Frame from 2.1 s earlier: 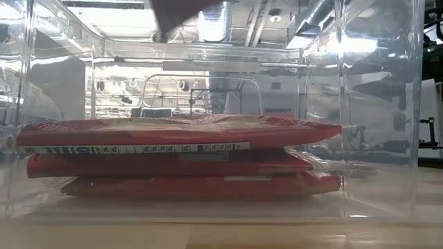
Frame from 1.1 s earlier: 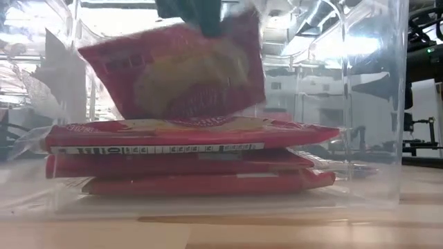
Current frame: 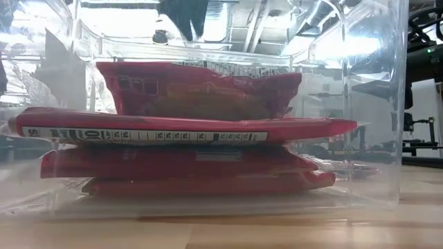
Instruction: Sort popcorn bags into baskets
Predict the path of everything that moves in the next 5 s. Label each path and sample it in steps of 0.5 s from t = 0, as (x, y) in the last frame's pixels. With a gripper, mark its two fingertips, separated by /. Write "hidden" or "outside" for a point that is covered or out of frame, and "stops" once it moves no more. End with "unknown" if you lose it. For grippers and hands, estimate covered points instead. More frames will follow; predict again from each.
red popcorn bag: hidden hidden hidden hidden hidden hidden hidden hidden (178, 4) (187, 6) (187, 14)
robot's left gripper: (201, 38)/(210, 35) (180, 110)/(191, 107) (173, 134)/(185, 130) (168, 145)/(181, 141) (175, 160)/(187, 154) (185, 157)/(185, 157) (199, 103)/(199, 103) outside (186, 20)/(186, 20) (209, 18)/(209, 17) (213, 14)/(213, 14)
robot's right gripper: (346, 75)/(353, 89) (346, 75)/(353, 89) (347, 79)/(356, 91) (349, 81)/(360, 94) stops

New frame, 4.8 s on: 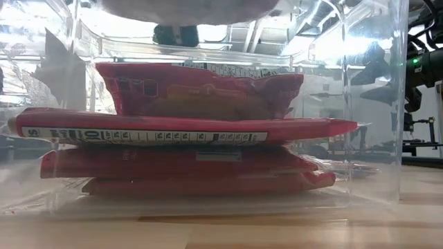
red popcorn bag: (199, 97) (199, 100) (199, 104) stops
red popcorn bag: (188, 5) (185, 27) (181, 49) (178, 71) stops
robot's left gripper: (208, 18)/(208, 18) (221, 16)/(221, 16) (227, 18)/(227, 13) (226, 26)/(226, 8) (235, 68)/(238, 61) (216, 138)/(231, 132) (224, 142)/(245, 137) (227, 160)/(251, 150) (235, 174)/(236, 173) (242, 133)/(242, 133) (213, 115)/(213, 115)

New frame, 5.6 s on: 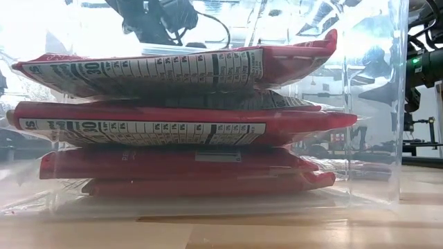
red popcorn bag: (178, 71) (178, 71) (178, 71) (178, 71) (178, 71) (178, 71) (178, 71) (178, 71) (178, 71) (180, 82) (181, 86)
red popcorn bag: hidden hidden hidden hidden hidden hidden hidden hidden (198, 17) (170, 43) (159, 55)
robot's left gripper: (202, 102)/(202, 102) (166, 121)/(183, 115) (158, 145)/(185, 135) (172, 164)/(199, 151) (190, 172)/(192, 171) (202, 131)/(202, 131) (208, 57)/(208, 57) outside (232, 5)/(232, 5) (228, 19)/(230, 10) (251, 3)/outside

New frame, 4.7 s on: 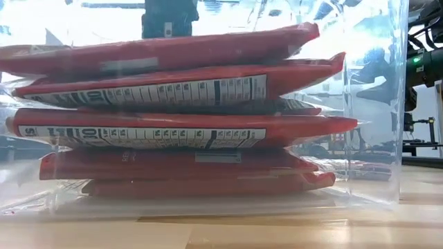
robot's left gripper: (225, 19)/outside (260, 29)/(269, 9) (273, 106)/(283, 99) (284, 144)/(291, 151) (271, 174)/(271, 175) (280, 144)/(280, 144) (261, 82)/(261, 82) (257, 83)/(260, 79) (212, 108)/(219, 99) (189, 56)/(198, 48) (200, 104)/(209, 92)
robot's right gripper: (346, 84)/(357, 95) (346, 84)/(357, 95) (346, 86)/(357, 97) (346, 87)/(357, 98) (346, 87)/(357, 98) (346, 87)/(357, 98) (346, 87)/(357, 98) (342, 85)/(352, 97) (328, 99)/(337, 108) (301, 124)/(313, 138) (299, 138)/(314, 153)

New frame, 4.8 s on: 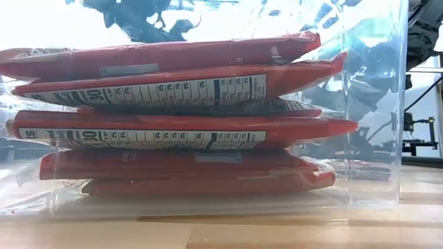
red popcorn bag: (159, 57) (159, 57) (159, 57) (159, 57) (159, 57) (159, 57) (159, 56) (159, 55) (159, 55) (160, 45) (162, 45)
red popcorn bag: hidden hidden hidden hidden hidden hidden hidden hidden (230, 18) (235, 17) (227, 29)
robot's left gripper: (193, 79)/(203, 68) (215, 129)/(225, 115) (210, 156)/(221, 144) (210, 157)/(218, 150) (217, 139)/(217, 139) (217, 71)/(217, 71) outside outside outside outside outside
robot's right gripper: (299, 137)/(313, 152) (291, 141)/(307, 155) (273, 145)/(288, 158) (259, 144)/(273, 157) (260, 129)/(272, 143) (270, 71)/(278, 89) (295, 16)/(298, 40) (307, 16)/(311, 42) (319, 8)/(320, 37) (320, 8)/(321, 37) (322, 14)/(323, 42)

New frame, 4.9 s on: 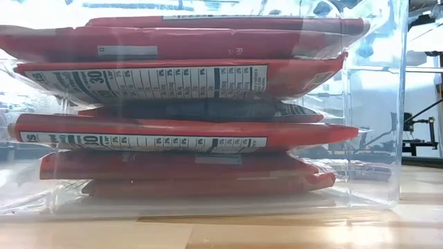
red popcorn bag: (181, 80) (181, 80) (181, 80) (181, 80) (181, 80) (181, 80) (177, 78) (174, 76) (170, 74) stops
red popcorn bag: (162, 45) (162, 45) (162, 45) (162, 45) (162, 45) (162, 45) (160, 42) (158, 39) stops
red popcorn bag: (227, 28) (227, 29) (227, 29) (227, 29) (227, 29) (227, 29) (226, 24) (226, 18) (225, 13) stops
red popcorn bag: (182, 136) (182, 136) (182, 136) (182, 136) (182, 136) (182, 136) (179, 136) (176, 136) stops
robot's left gripper: outside outside (161, 14)/outside (154, 54)/(166, 41) (159, 108)/(170, 95) (165, 108)/(174, 94) (173, 123)/(183, 109) (193, 135)/(202, 120) (200, 158)/(211, 145) (207, 155)/(215, 146) (218, 130)/(218, 130)
robot's right gripper: (321, 12)/(322, 40) (355, 92)/(369, 103) (358, 137)/(379, 143) (315, 162)/(340, 173) (271, 143)/(285, 154) (260, 119)/(265, 125) (301, 146)/(302, 147) (280, 161)/(281, 161) (275, 158)/(277, 159) (266, 156)/(267, 157) (267, 109)/(268, 109)

